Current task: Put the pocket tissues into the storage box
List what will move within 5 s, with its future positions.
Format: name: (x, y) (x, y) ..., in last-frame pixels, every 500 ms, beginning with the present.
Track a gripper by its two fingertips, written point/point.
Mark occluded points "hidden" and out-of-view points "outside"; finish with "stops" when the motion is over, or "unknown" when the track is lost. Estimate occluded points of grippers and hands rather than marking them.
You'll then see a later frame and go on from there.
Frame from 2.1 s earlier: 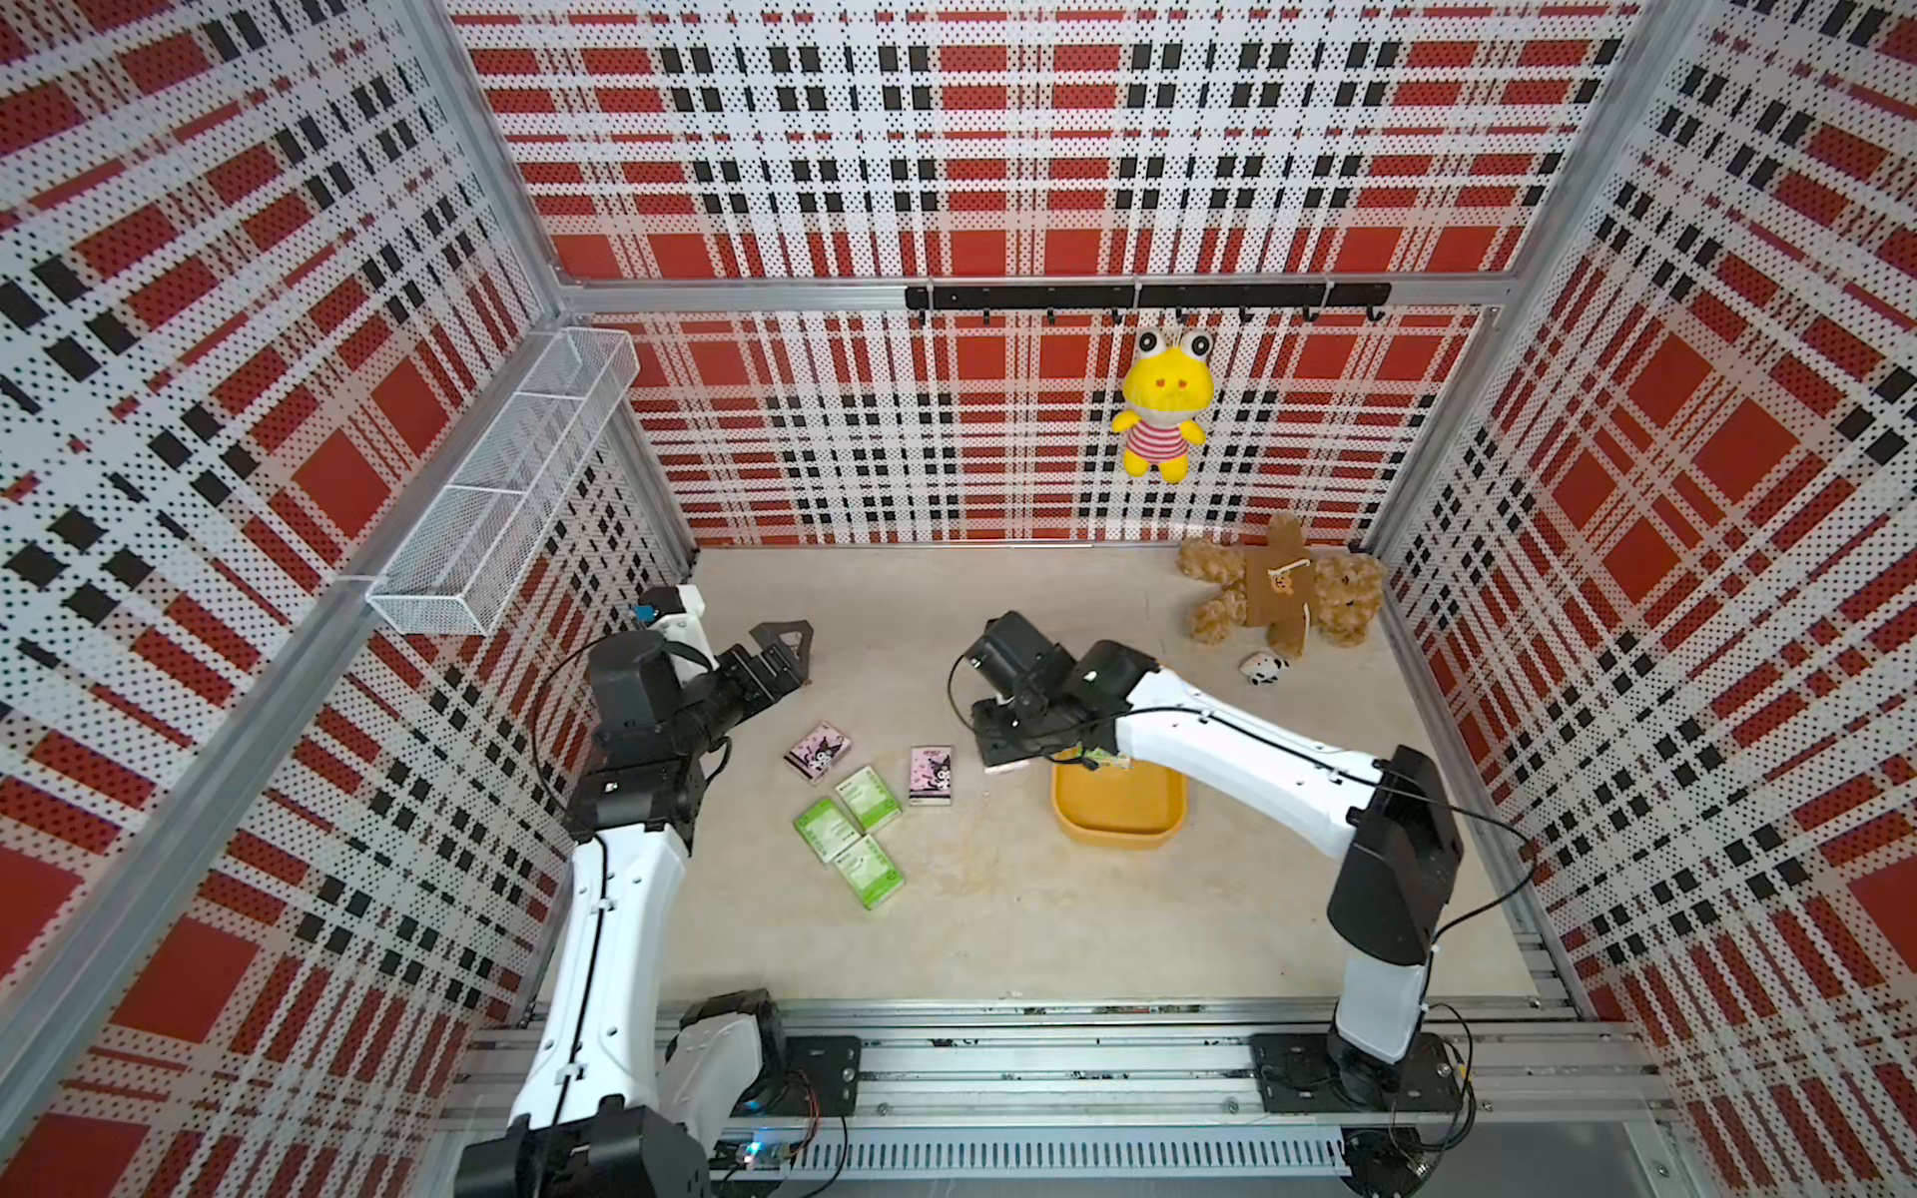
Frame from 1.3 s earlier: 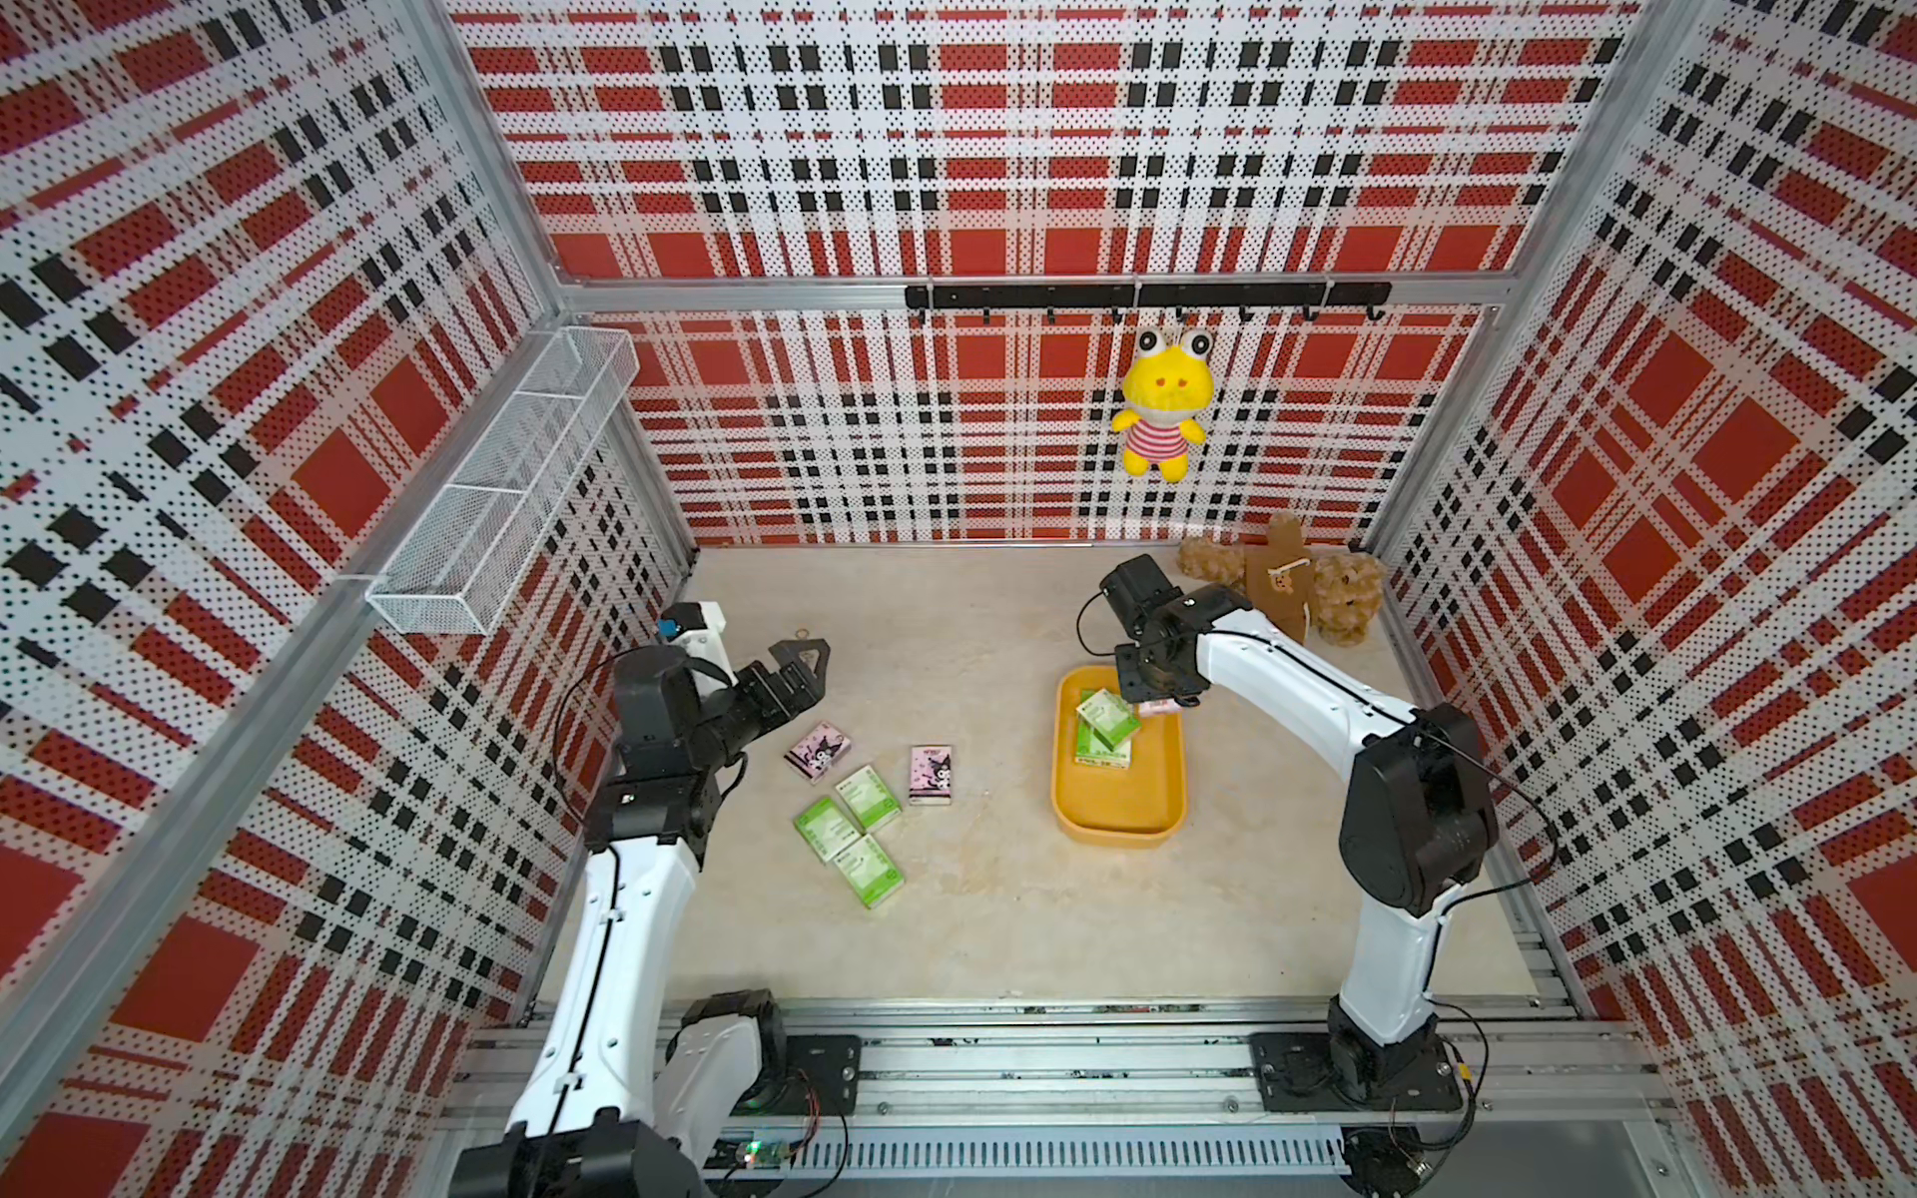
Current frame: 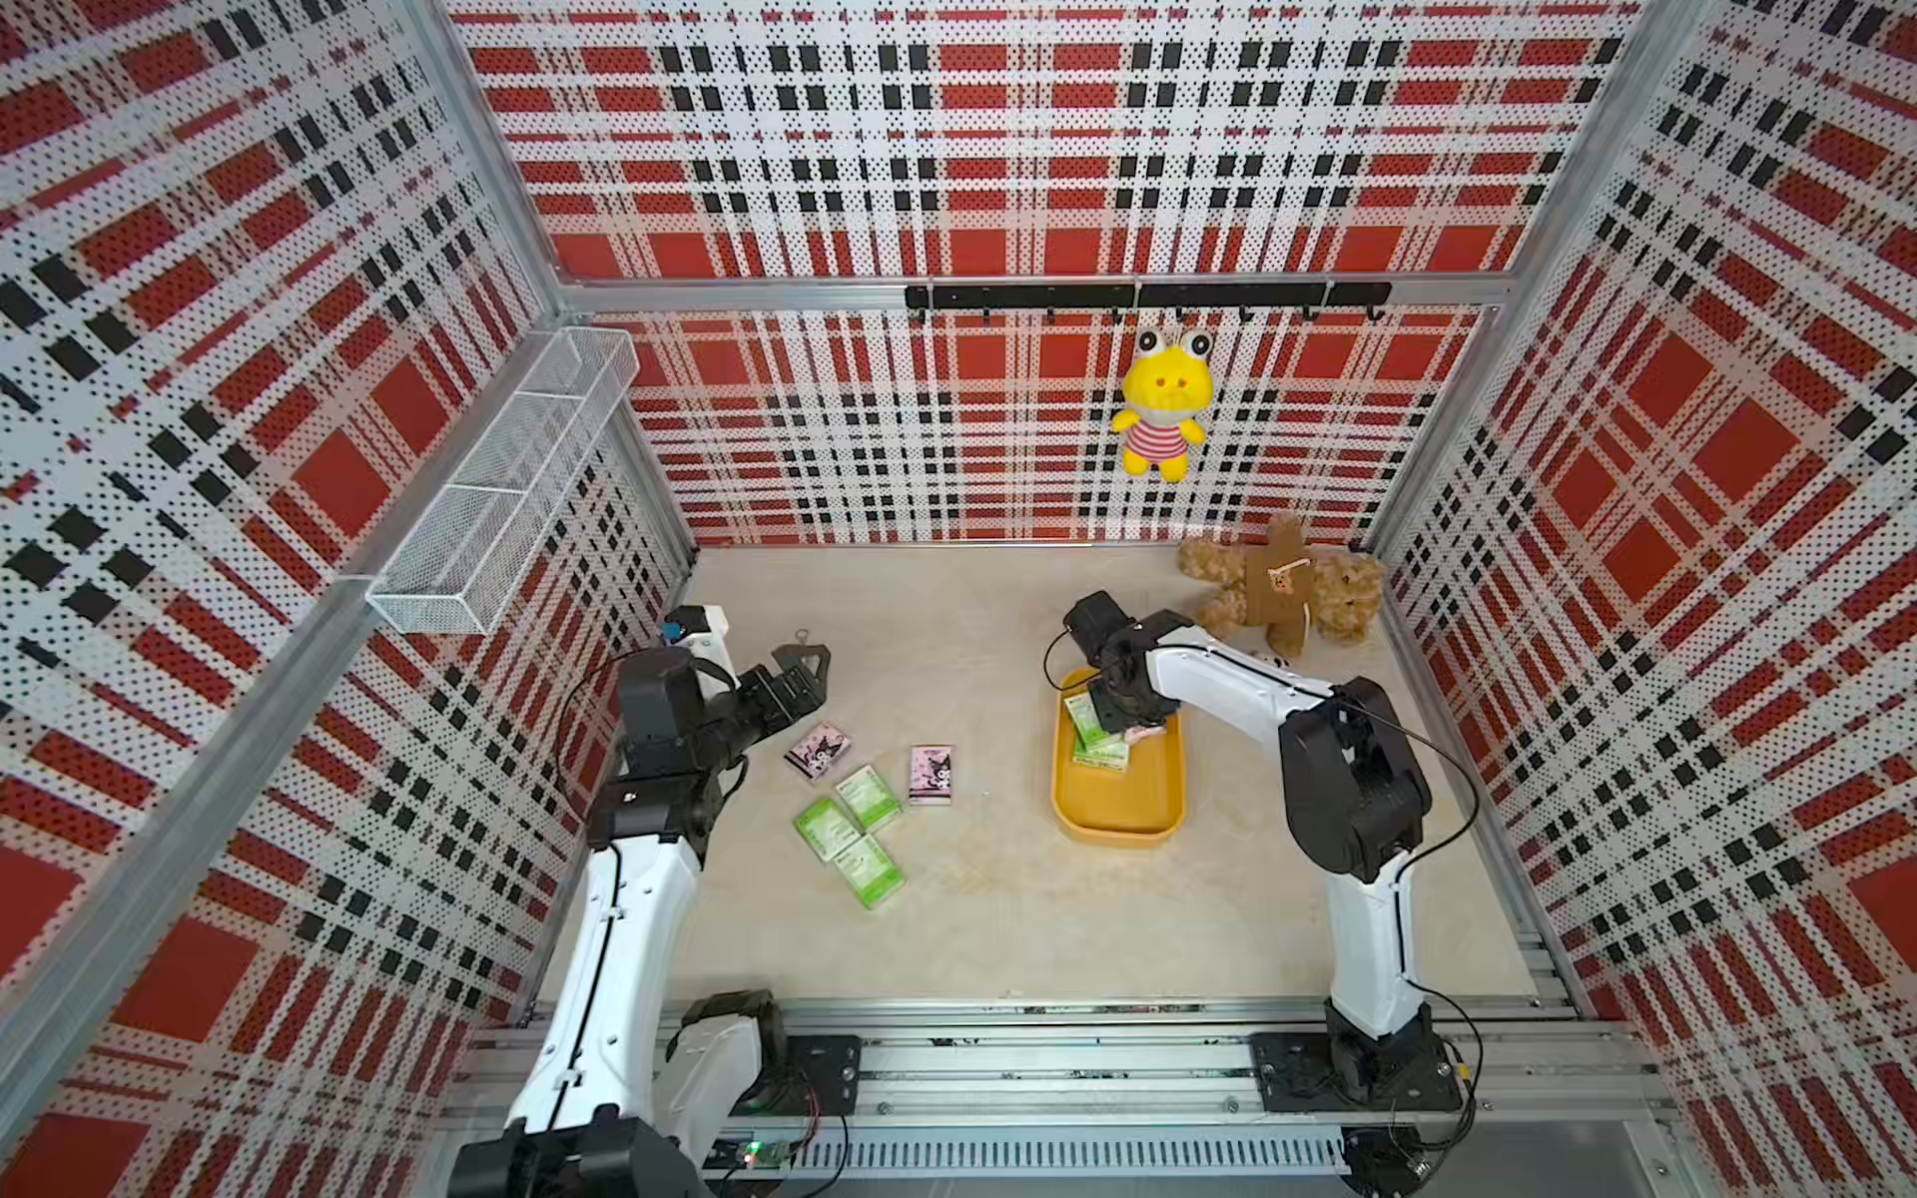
robot's right gripper: (1123, 714)/(1153, 706) (1131, 713)/(1162, 704) (1128, 719)/(1160, 711) (1105, 722)/(1141, 716) (1087, 714)/(1134, 707) (1091, 663)/(1138, 658) (1061, 699)/(1104, 695) (1062, 701)/(1106, 699) (1070, 695)/(1115, 694) (1082, 677)/(1128, 677) (998, 698)/(1046, 683)

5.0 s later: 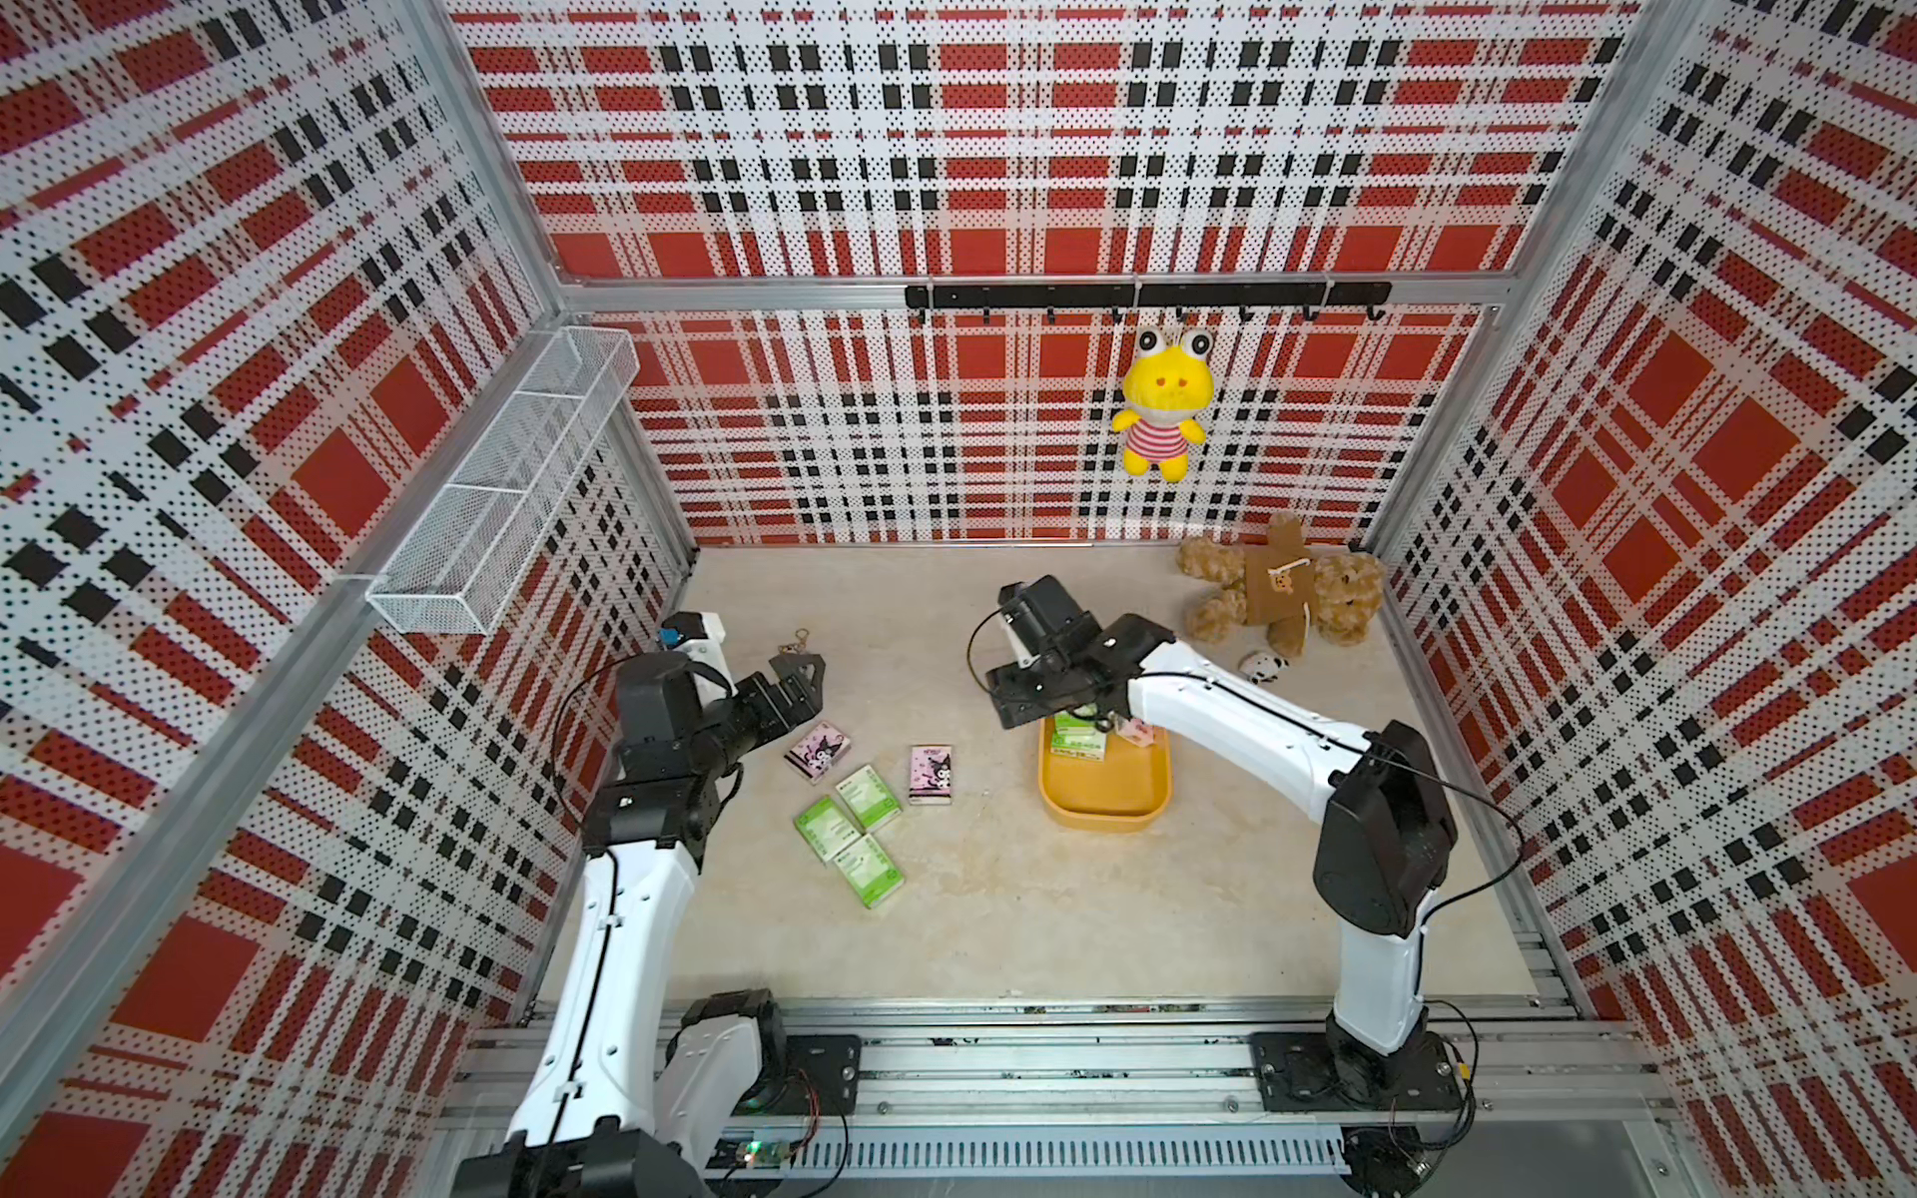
pink tissue pack: (931, 773) (931, 773) (931, 773) (931, 773) (931, 773) (935, 763) (969, 737) (1101, 670) (1121, 693) (1129, 699) (1136, 704)
robot's right gripper: (999, 698)/(1046, 683) (928, 738)/(979, 725) (901, 764)/(956, 754) (904, 767)/(959, 759) (910, 769)/(958, 762) (924, 777)/(956, 771) (932, 728)/(961, 725) (1095, 659)/(1125, 664) (1112, 682)/(1144, 686) (1113, 698)/(1157, 701) (1109, 686)/(1161, 689)

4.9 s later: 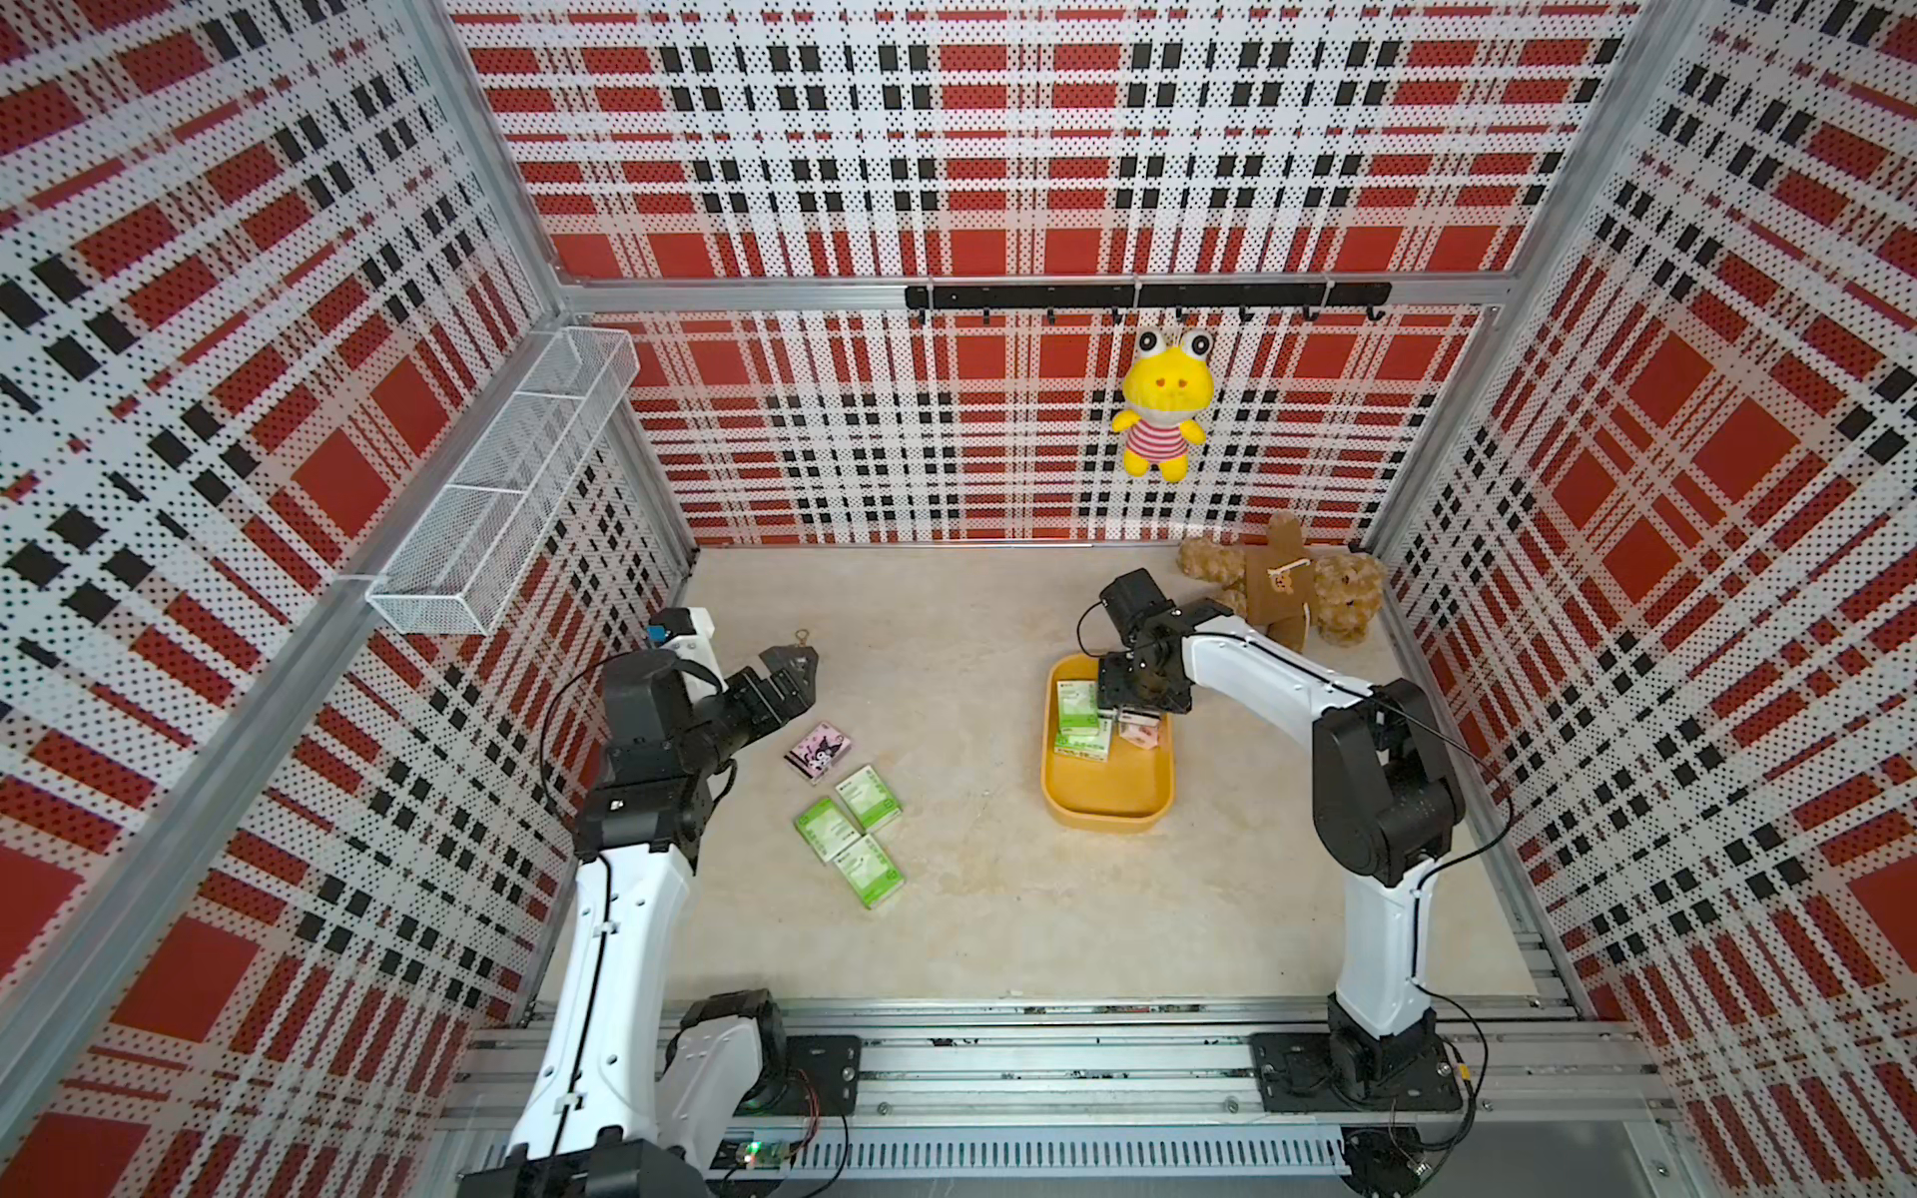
robot's left gripper: (754, 686)/(814, 653) (754, 687)/(814, 653) (754, 687)/(814, 653) (755, 687)/(815, 654) (755, 687)/(815, 654) (735, 685)/(796, 648) (702, 674)/(763, 631) (710, 688)/(769, 644) stops
robot's right gripper: (1110, 696)/(1161, 700) (1103, 652)/(1155, 655) (1090, 686)/(1139, 688) (1087, 707)/(1135, 708) (1068, 671)/(1118, 671) (941, 715)/(993, 695) (876, 770)/(927, 745) (853, 781)/(905, 756) (850, 792)/(903, 765) (853, 808)/(905, 779) (855, 819)/(906, 788)

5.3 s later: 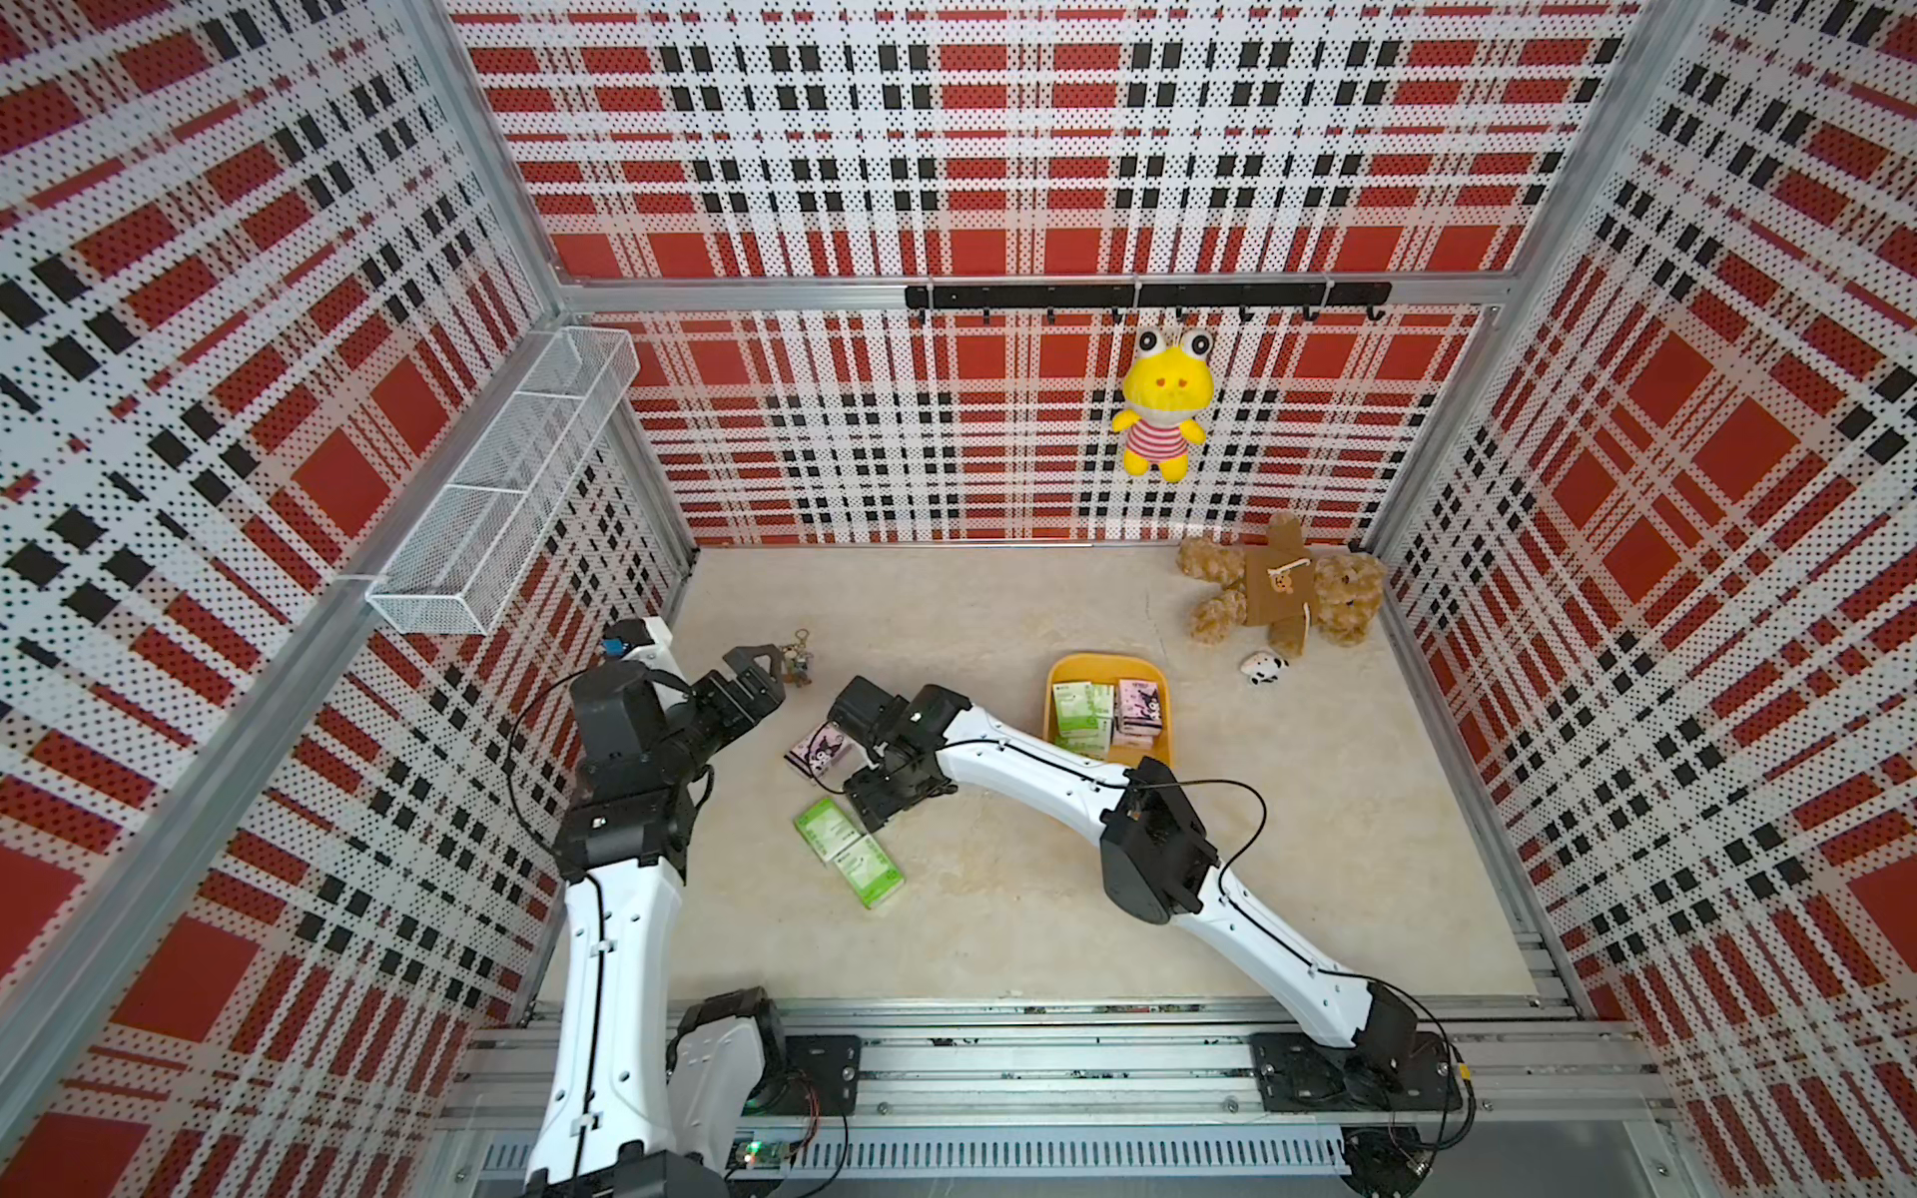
green tissue pack: (869, 797) (874, 786) (908, 723) (985, 692) (1072, 743) (1081, 751) (1086, 758) (1080, 762) stops
robot's right gripper: (864, 817)/(910, 790) (874, 811)/(907, 792) (894, 778)/(924, 767) (988, 711)/(1020, 705) (1074, 768)/(1106, 761) (1098, 787)/(1129, 779) (1087, 782)/(1116, 766) (1087, 794)/(1118, 771) (1076, 783)/(1114, 754) (1072, 755)/(1113, 734) (936, 789)/(983, 752)

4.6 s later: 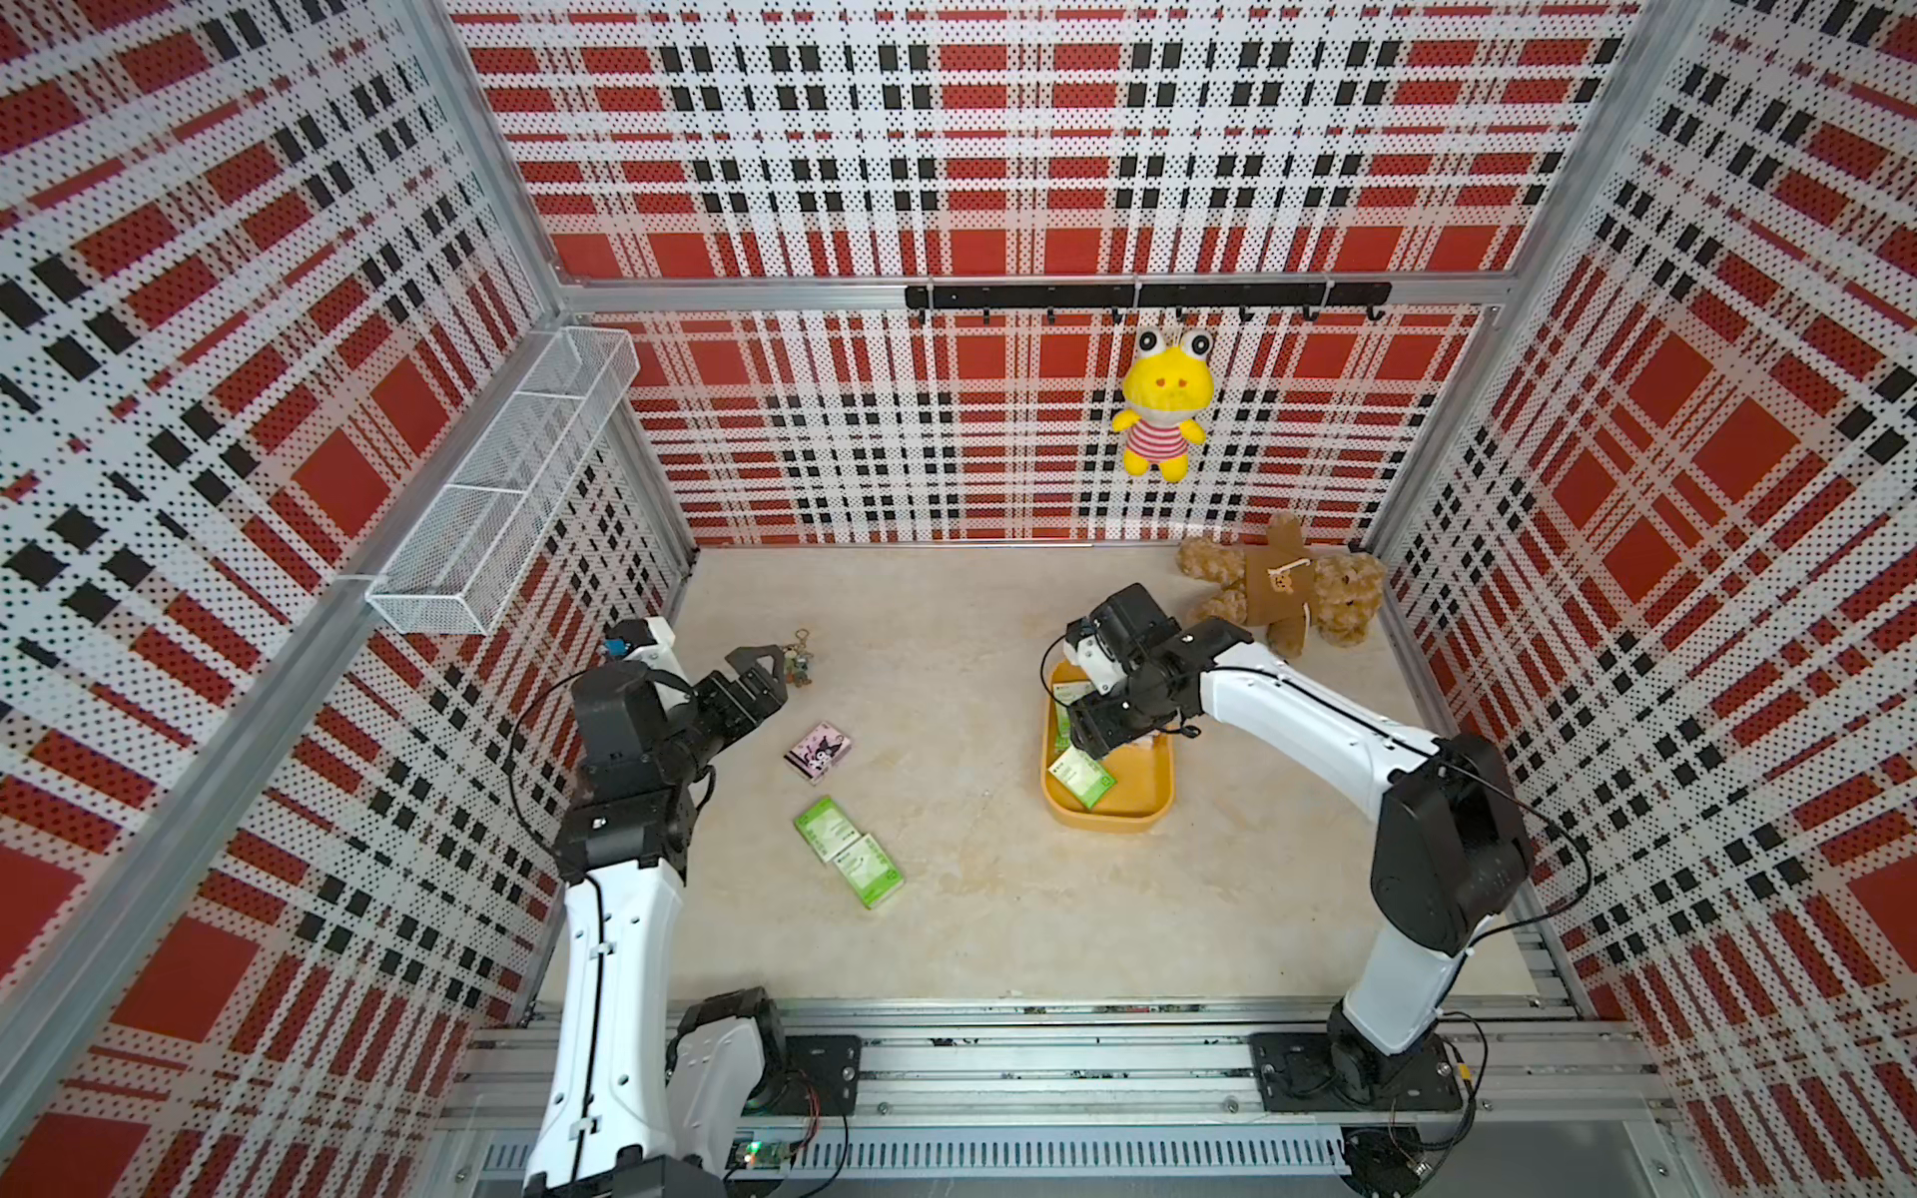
green tissue pack: (869, 872) (869, 872) (869, 872) (869, 872) (869, 872) (869, 878) (905, 851) (970, 795) (1084, 719) (1094, 749) (1096, 776)
robot's left gripper: (720, 693)/(779, 651) (684, 660)/(749, 615) (687, 663)/(752, 619) (696, 677)/(759, 634) (699, 681)/(762, 638) (699, 681)/(762, 637) (701, 680)/(763, 637) stops
robot's right gripper: (1072, 744)/(1113, 724) (915, 804)/(962, 767) (845, 868)/(899, 826) (847, 881)/(902, 839) (834, 896)/(887, 851) (847, 892)/(889, 856) (862, 887)/(893, 862) (932, 796)/(964, 777) (1064, 724)/(1097, 709) (1085, 758)/(1114, 738) (1073, 785)/(1100, 760)

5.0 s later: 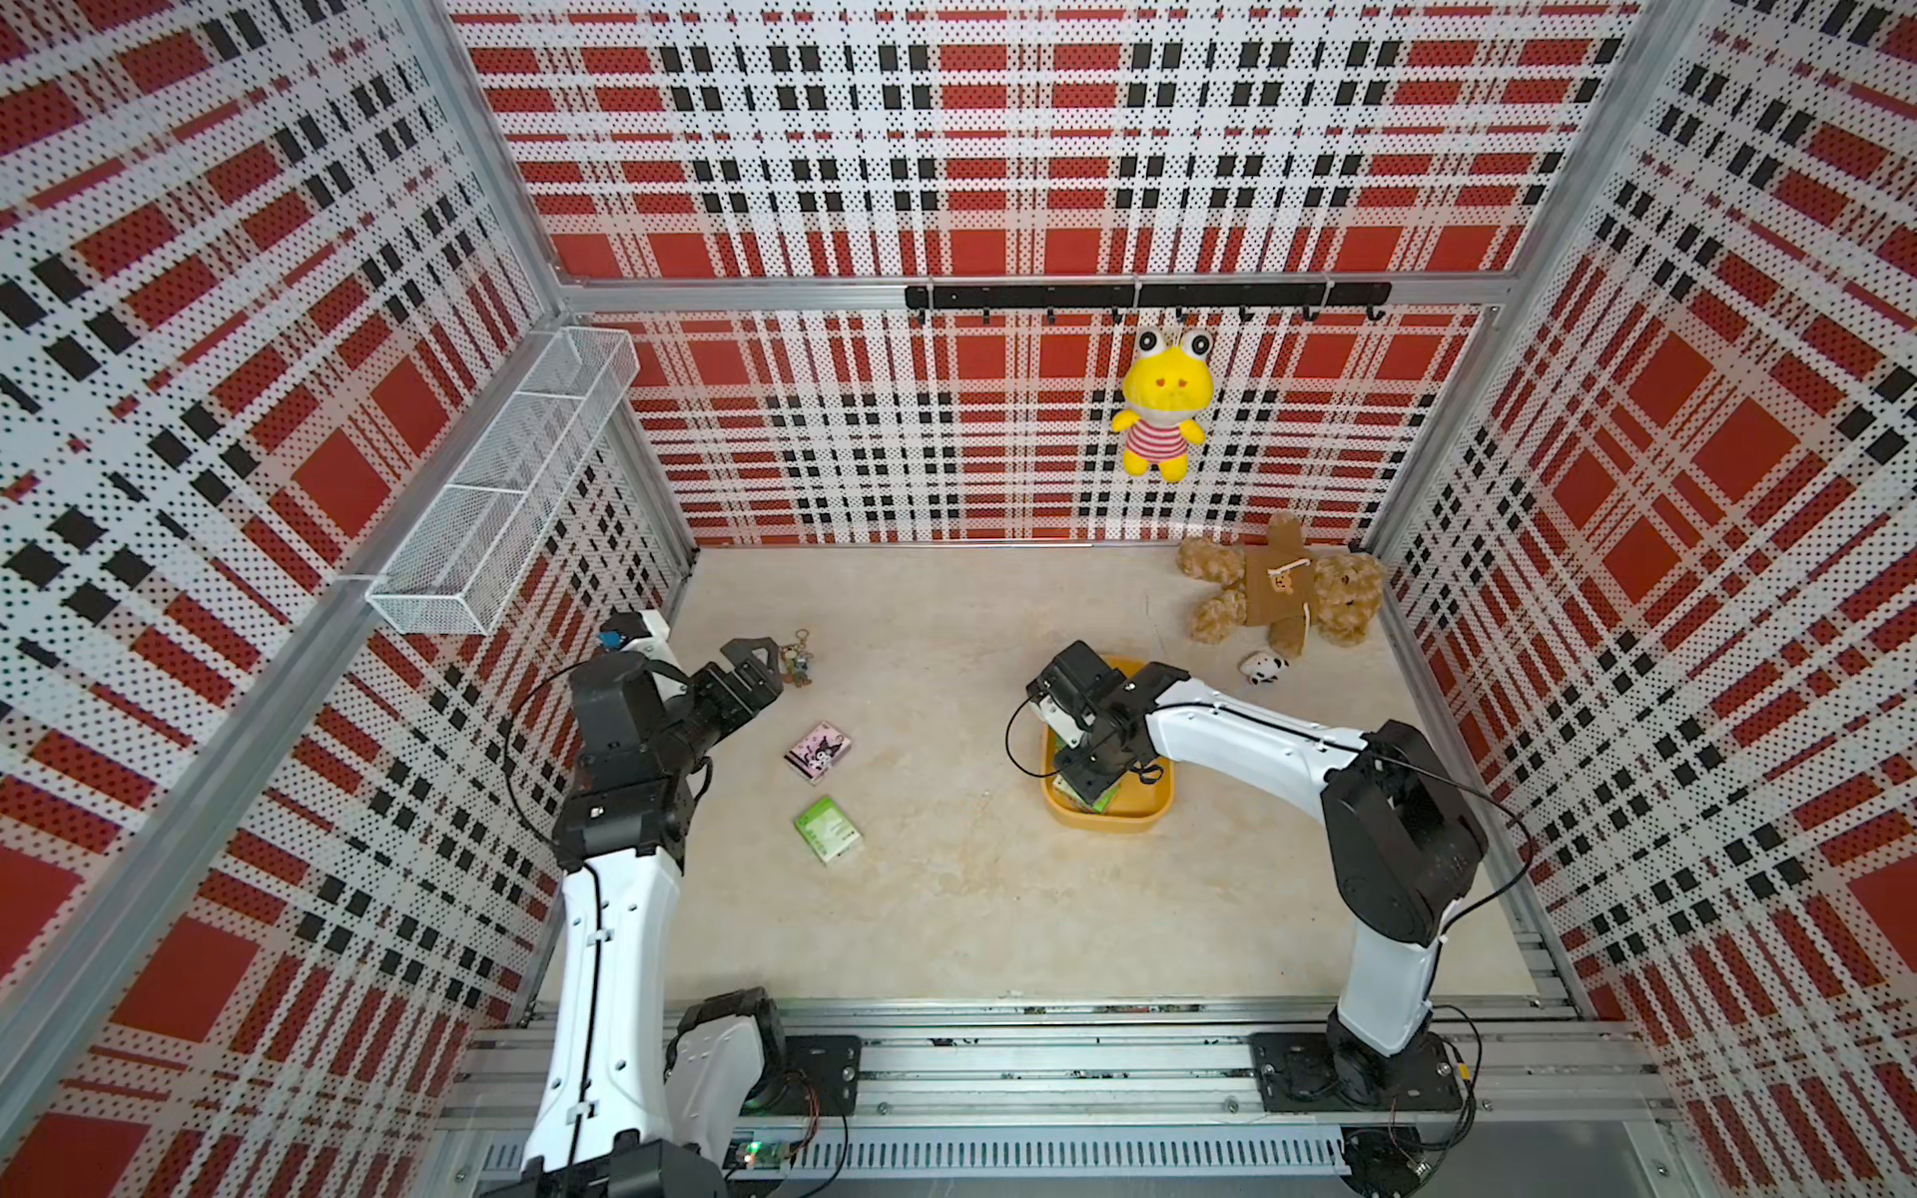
green tissue pack: (827, 830) (827, 830) (827, 830) hidden hidden hidden hidden (827, 836) (879, 774) (995, 747) (1126, 740)
robot's left gripper: (714, 687)/(773, 644) (712, 685)/(772, 642) (711, 685)/(771, 642) (672, 690)/(733, 638) (661, 689)/(722, 636) (674, 692)/(734, 641) (675, 692)/(734, 642) (676, 692)/(736, 641) stops
robot's right gripper: (1074, 783)/(1102, 759) (1060, 792)/(1100, 751) (1030, 726)/(1076, 686) (850, 810)/(899, 762) (799, 840)/(852, 796) (802, 849)/(851, 809) (800, 856)/(847, 816) (816, 853)/(843, 830) (864, 812)/(888, 796) (1029, 727)/(1057, 722) (1124, 746)/(1154, 744)

